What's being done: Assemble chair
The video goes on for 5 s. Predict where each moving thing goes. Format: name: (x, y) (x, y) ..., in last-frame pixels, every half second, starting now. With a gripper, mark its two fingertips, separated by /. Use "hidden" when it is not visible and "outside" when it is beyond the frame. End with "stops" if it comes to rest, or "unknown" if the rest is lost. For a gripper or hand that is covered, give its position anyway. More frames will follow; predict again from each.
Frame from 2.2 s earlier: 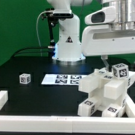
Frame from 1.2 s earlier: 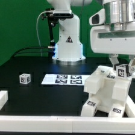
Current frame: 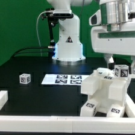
gripper: (113, 70)/(133, 73) (110, 71)/outside (113, 73)/(134, 73) (120, 72)/(130, 73) (121, 73)/(128, 74) (116, 72)/(134, 75) (112, 73)/outside (117, 73)/(134, 73) (119, 73)/(130, 74) (120, 73)/(129, 75) (118, 73)/(131, 76)

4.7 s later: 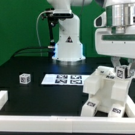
gripper: (121, 73)/(128, 75) (114, 72)/outside (110, 74)/outside (114, 74)/outside (118, 74)/(129, 75) (120, 74)/(128, 76) (118, 74)/(132, 77) (110, 74)/outside (114, 73)/(134, 73) (119, 73)/(130, 74) (122, 73)/(130, 75)

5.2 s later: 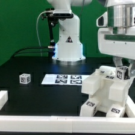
white tagged cube nut: (123, 74) (123, 74) (123, 74) (123, 74) (122, 73) (124, 74) (123, 73) (125, 74) (120, 74) stops
gripper: (122, 73)/(130, 75) (115, 73)/outside (112, 73)/outside (114, 73)/(134, 73) (118, 73)/(129, 74) (122, 73)/(131, 75) (122, 72)/(127, 75) (126, 73)/(127, 75) (125, 73)/(129, 77) (113, 71)/(132, 76) (110, 72)/(134, 75)

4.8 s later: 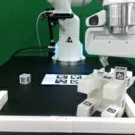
white chair assembly: (107, 90) (112, 90) (113, 90) (114, 90) stops
gripper: (110, 72)/(134, 75) (117, 73)/(126, 75) (117, 74)/(122, 76) (121, 74)/(120, 77) (119, 73)/(120, 78) (105, 65)/(108, 68) (99, 66)/(103, 68) (79, 66)/(93, 67) (53, 65)/(72, 64) (36, 63)/(57, 62) (22, 71)/(40, 71)

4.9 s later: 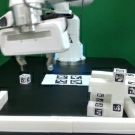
white tagged cube nut: (25, 79) (25, 79) (25, 79) (25, 79) (25, 79) (25, 79) (25, 79) (25, 79) (25, 79) (26, 75) (30, 66)
gripper: (25, 70)/(44, 70) (20, 71)/(37, 72) (18, 74)/(36, 75) (15, 76)/(34, 77) (13, 72)/(29, 74) (11, 72)/(25, 74) (8, 74)/(21, 76) (17, 75)/(29, 78) (20, 76)/(32, 80) (24, 75)/(29, 76) (29, 62)/(36, 62)

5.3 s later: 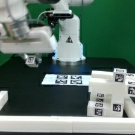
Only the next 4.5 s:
white tagged cube nut: (32, 62) (37, 65) (42, 66) (42, 71) (42, 79) (42, 85) (42, 87) stops
gripper: (30, 62)/(37, 62) (33, 65)/(40, 65) (40, 68)/(47, 68) (37, 76)/(44, 76) (37, 76)/(44, 76) (39, 86)/(46, 86) (38, 86)/(47, 86) (31, 84)/(48, 83) (32, 82)/(49, 81) (29, 81)/(47, 76)

